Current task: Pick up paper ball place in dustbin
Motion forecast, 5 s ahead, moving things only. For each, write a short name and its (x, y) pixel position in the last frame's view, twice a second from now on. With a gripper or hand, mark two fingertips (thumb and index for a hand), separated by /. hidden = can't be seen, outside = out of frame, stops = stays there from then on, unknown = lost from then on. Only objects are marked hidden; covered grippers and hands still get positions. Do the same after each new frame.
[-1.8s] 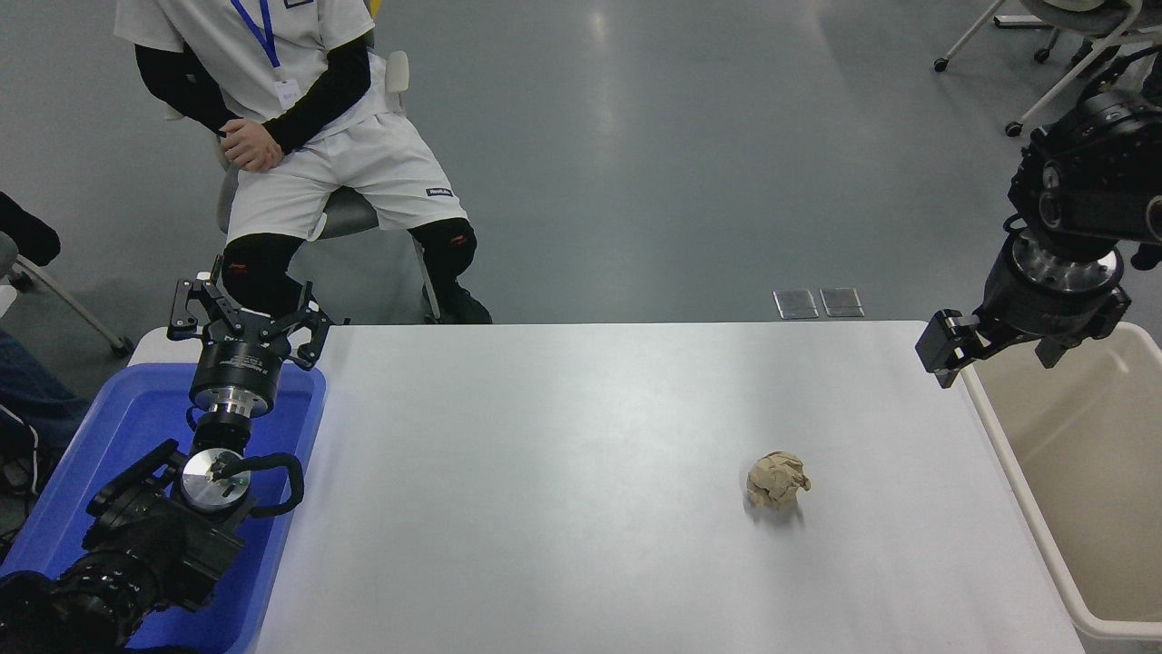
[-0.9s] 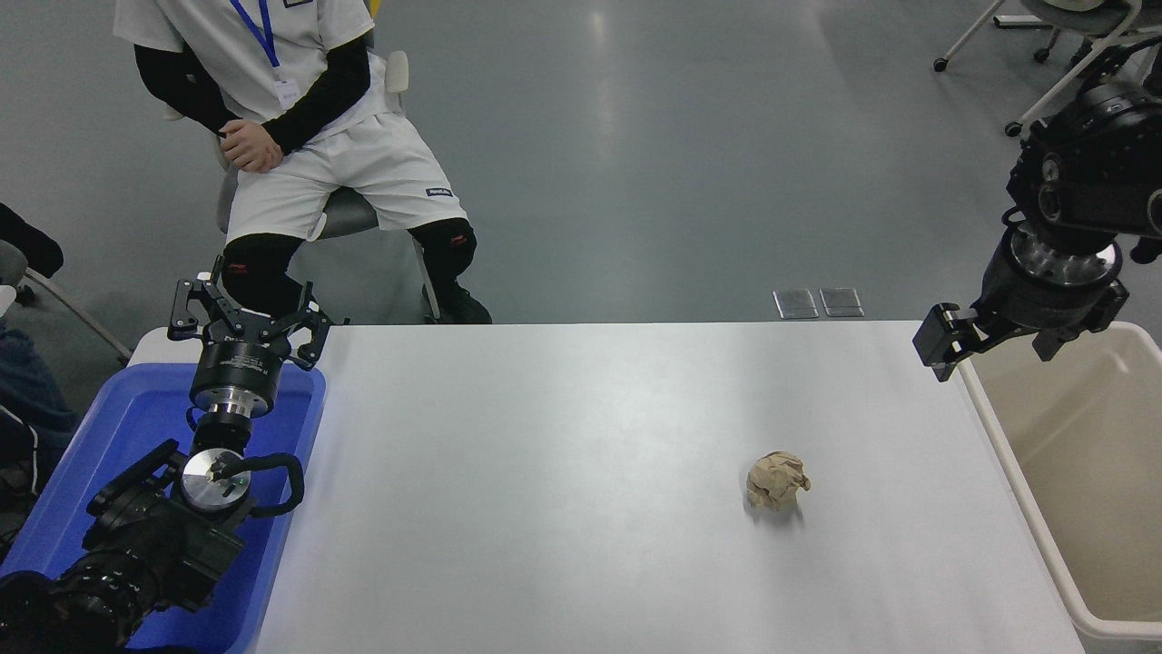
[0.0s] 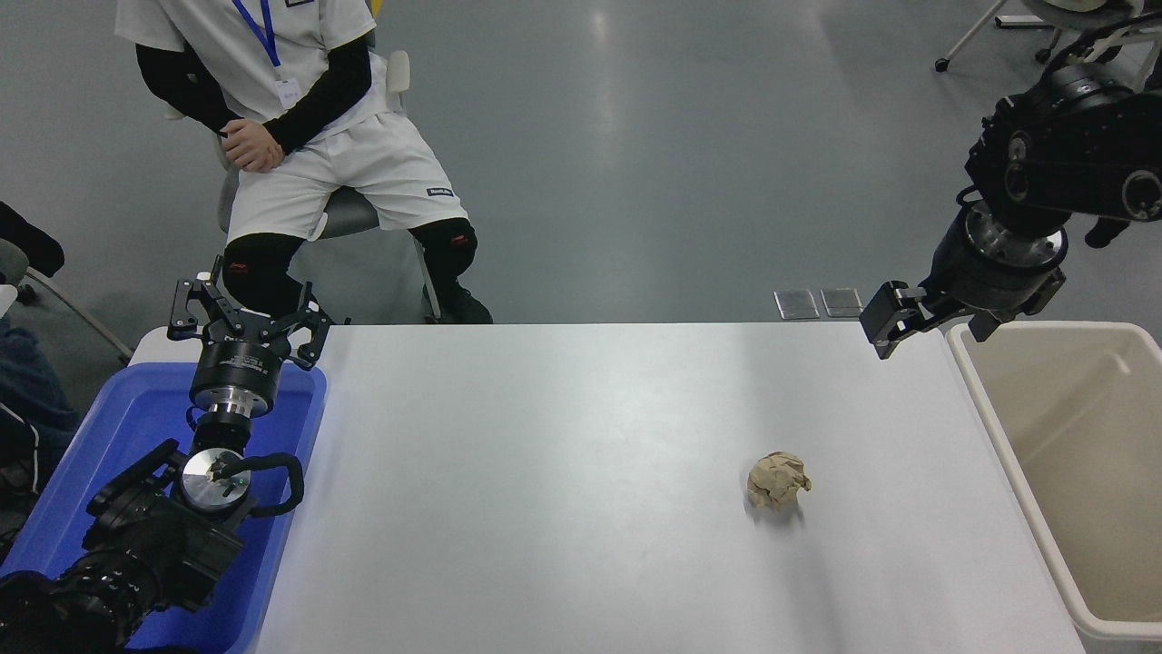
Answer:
crumpled brown paper ball: (777, 480) (777, 480) (777, 480) (777, 480) (777, 480) (777, 480) (777, 480) (776, 472) (779, 475) (789, 489) (799, 505)
robot's right gripper: (884, 346)/(973, 331) (855, 351)/(941, 339) (814, 397)/(893, 389) (795, 433)/(870, 431) (773, 457)/(844, 461) (757, 447)/(825, 450) (738, 454)/(804, 455) (745, 463)/(810, 459) (747, 463)/(812, 459) (752, 471)/(811, 466) (757, 478)/(816, 474)

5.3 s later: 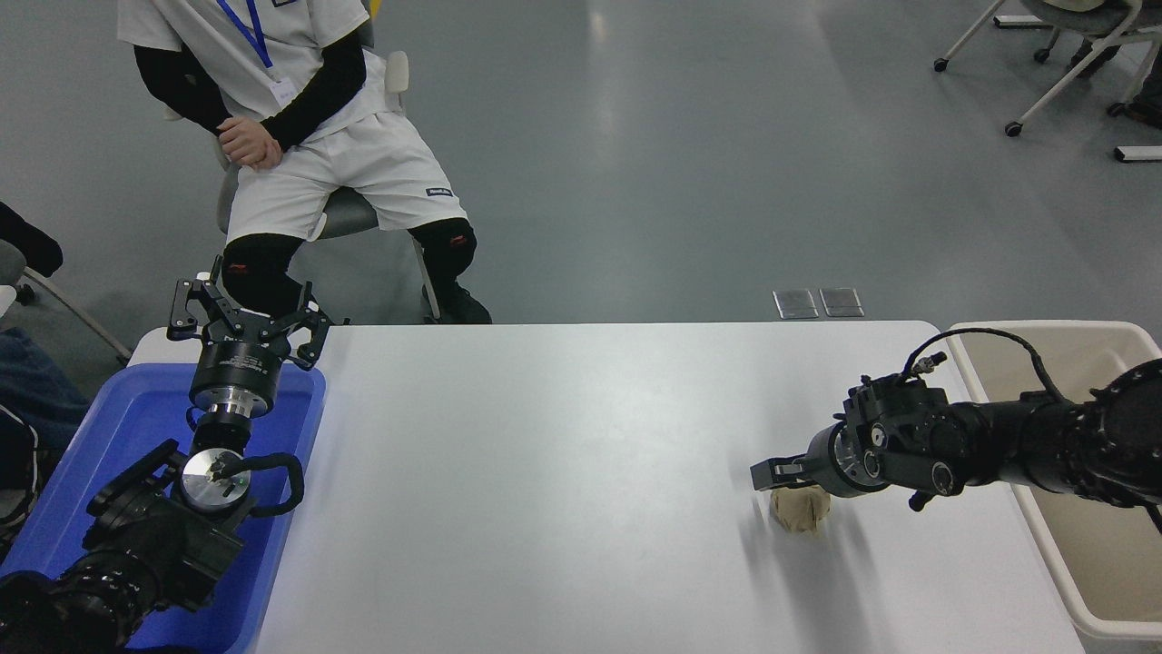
crumpled brown paper ball: (799, 505) (801, 507) (813, 502) (839, 496) (860, 469) (890, 403) (925, 322) (960, 277) (1020, 284) (1121, 322) hidden
right hand: (223, 124)/(218, 140) (223, 124)/(218, 140) (223, 124)/(218, 140) (223, 124)/(218, 140) (223, 124)/(218, 140) (223, 124)/(218, 140) (223, 124)/(218, 140) (223, 124)/(218, 140) (222, 122)/(225, 140) (228, 122)/(235, 141) (242, 126)/(244, 143)
robot's right gripper: (768, 480)/(827, 476) (775, 498)/(839, 493) (808, 516)/(808, 516) (835, 512)/(835, 512) (851, 491)/(851, 491) (874, 426)/(874, 426) (911, 338)/(911, 338) (934, 296)/(934, 296) (999, 307)/(999, 307) (1123, 348)/(1123, 348) outside

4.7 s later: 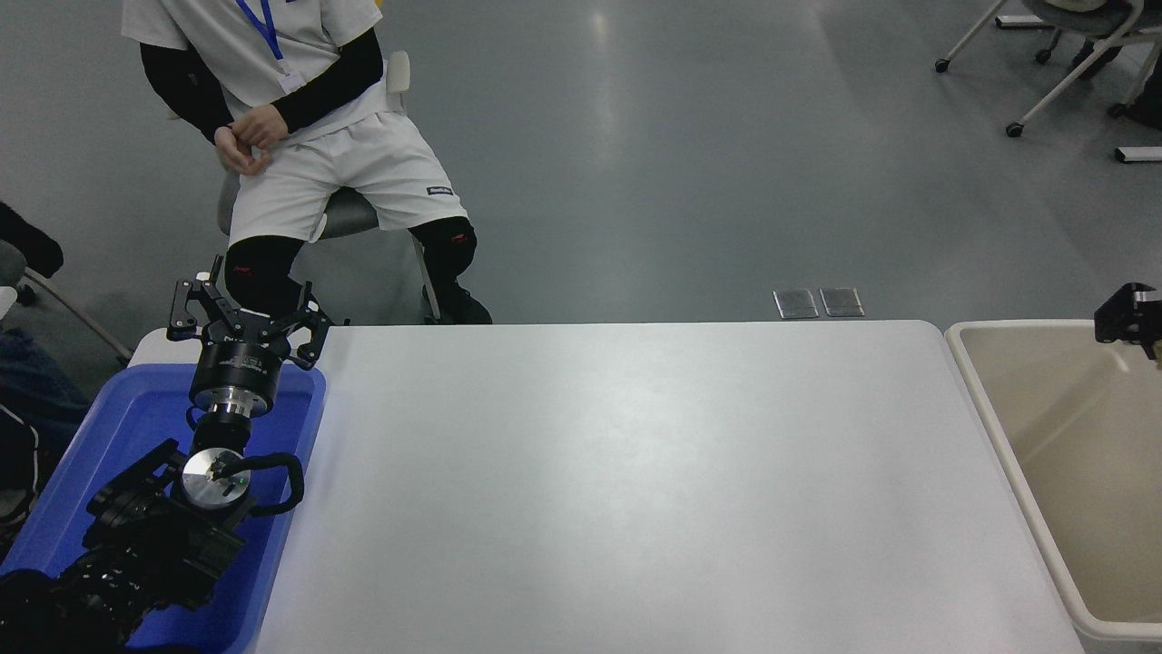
crumpled brown paper ball: (1160, 340) hidden hidden hidden (1157, 431) (1158, 432) hidden hidden hidden hidden hidden
left hand: (252, 153)/(260, 171) (251, 148)/(260, 163) (253, 147)/(258, 160) (257, 150)/(259, 166) (258, 154)/(260, 171) (236, 156)/(233, 171) (230, 173)/(220, 186) (235, 212)/(227, 236) (340, 290)/(340, 307) (303, 244)/(305, 265) (304, 200)/(306, 221)
right hand: (232, 124)/(236, 142) (248, 127)/(250, 144) (255, 132)/(252, 149) (248, 136)/(242, 156) (245, 140)/(240, 160) (247, 151)/(240, 165) (244, 170)/(240, 188) (233, 183)/(235, 203) (356, 276)/(362, 292) (428, 231)/(437, 246) (480, 96)/(486, 109)
robot's right gripper: (1160, 362)/(1160, 362) outside outside outside outside (1136, 429)/outside (1143, 417)/outside (1129, 394)/outside (1104, 373)/outside (1081, 317)/(1104, 384) (1070, 244)/(1048, 313)

